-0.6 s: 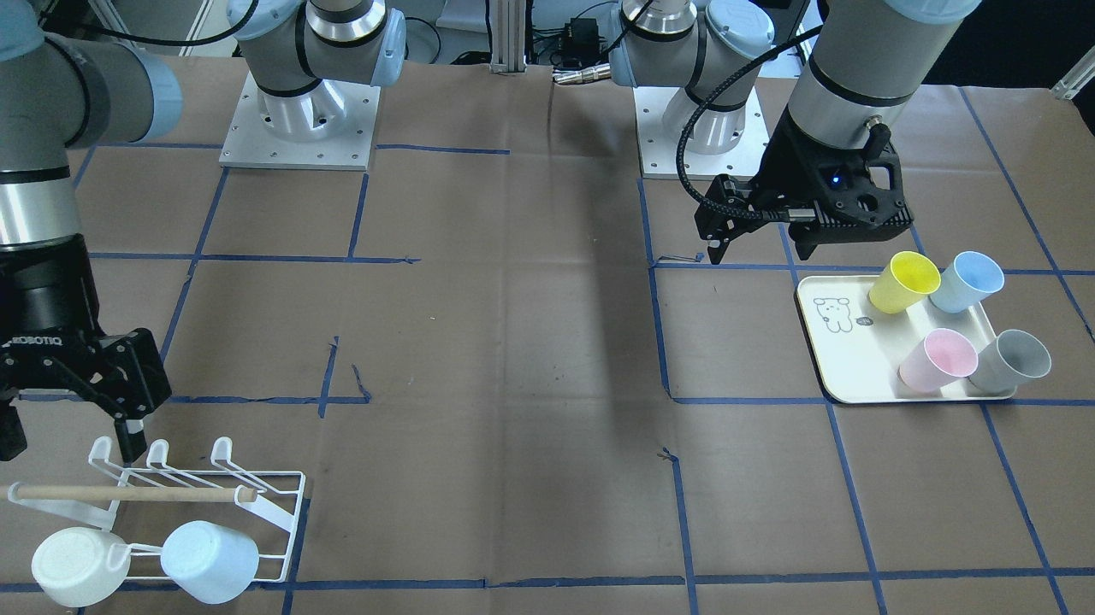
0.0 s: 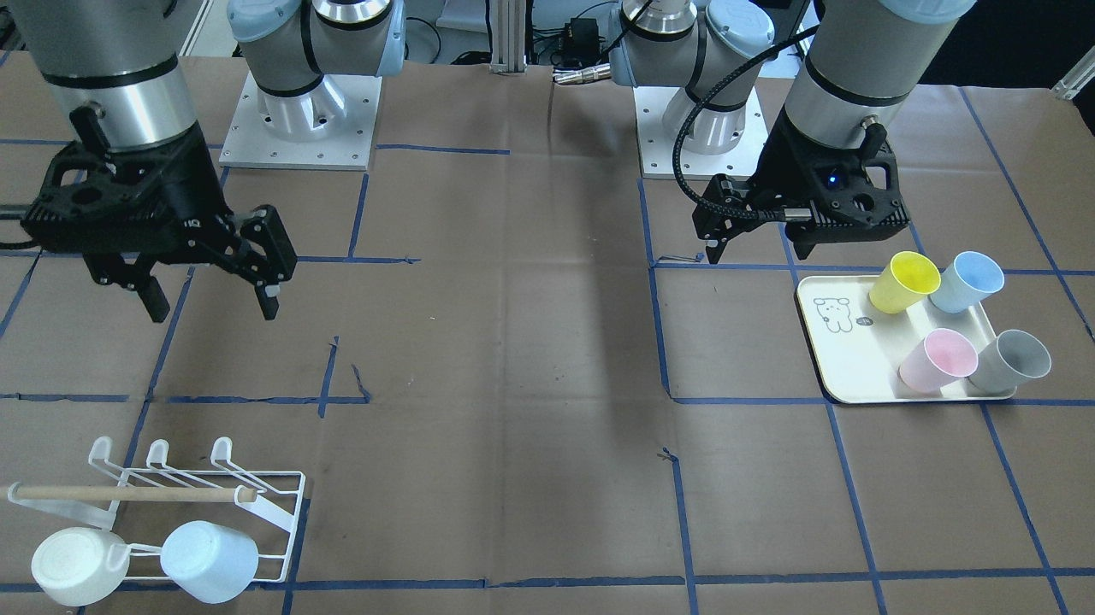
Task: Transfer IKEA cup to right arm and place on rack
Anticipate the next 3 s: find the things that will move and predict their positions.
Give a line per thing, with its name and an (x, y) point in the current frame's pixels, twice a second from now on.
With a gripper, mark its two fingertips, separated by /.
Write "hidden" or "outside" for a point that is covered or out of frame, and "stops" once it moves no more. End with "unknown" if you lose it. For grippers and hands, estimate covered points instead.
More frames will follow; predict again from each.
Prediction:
robot's right gripper: (270, 315)/(170, 318) (294, 233)/(203, 232) (301, 223)/(214, 219) (307, 221)/(221, 218) stops

